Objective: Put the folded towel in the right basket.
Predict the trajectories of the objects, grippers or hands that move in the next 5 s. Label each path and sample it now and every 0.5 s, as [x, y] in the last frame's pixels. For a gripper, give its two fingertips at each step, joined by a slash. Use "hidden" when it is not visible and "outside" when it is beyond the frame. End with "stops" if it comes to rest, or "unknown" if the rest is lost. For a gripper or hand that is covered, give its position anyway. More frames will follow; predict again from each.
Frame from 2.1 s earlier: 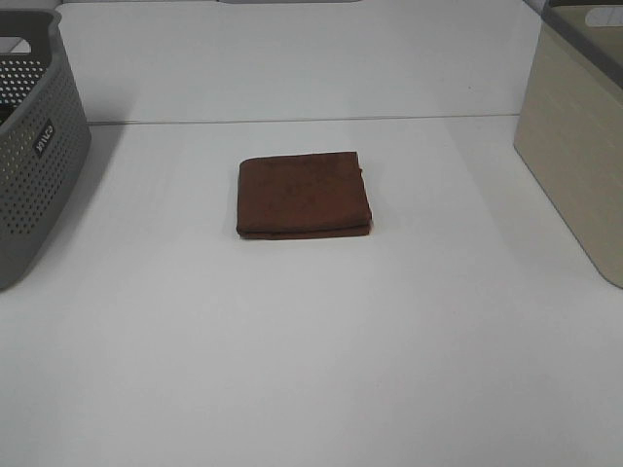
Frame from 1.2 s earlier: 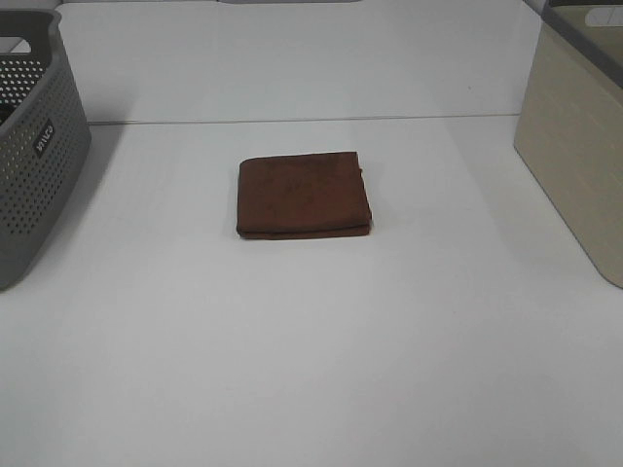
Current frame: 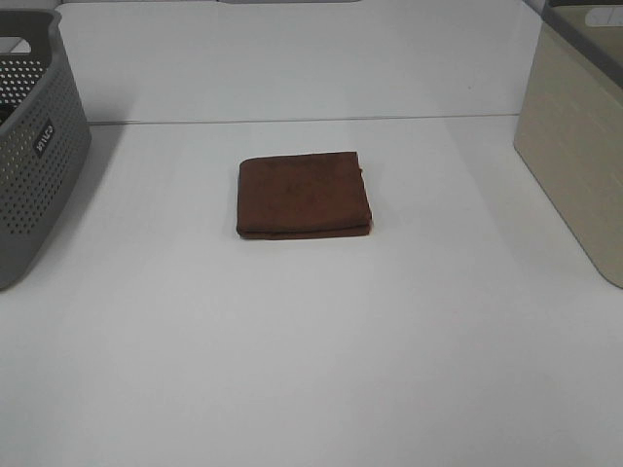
black robot gripper: outside outside outside outside outside outside [477, 38]/[527, 54] [399, 110]/[441, 127] [366, 167]/[400, 189] [335, 177]/[365, 197] [330, 181]/[337, 185]

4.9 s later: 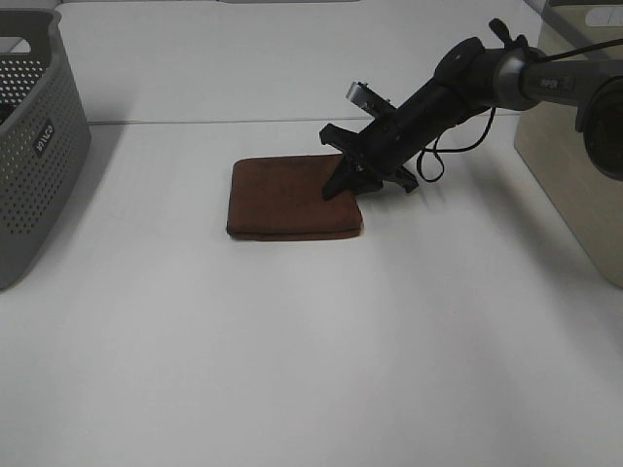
folded brown towel: [294, 197] [379, 90] [531, 4] hidden hidden hidden hidden hidden hidden hidden hidden
black robot gripper: [325, 198]/[333, 202] [356, 74]/[363, 77] outside outside outside outside outside outside outside outside outside

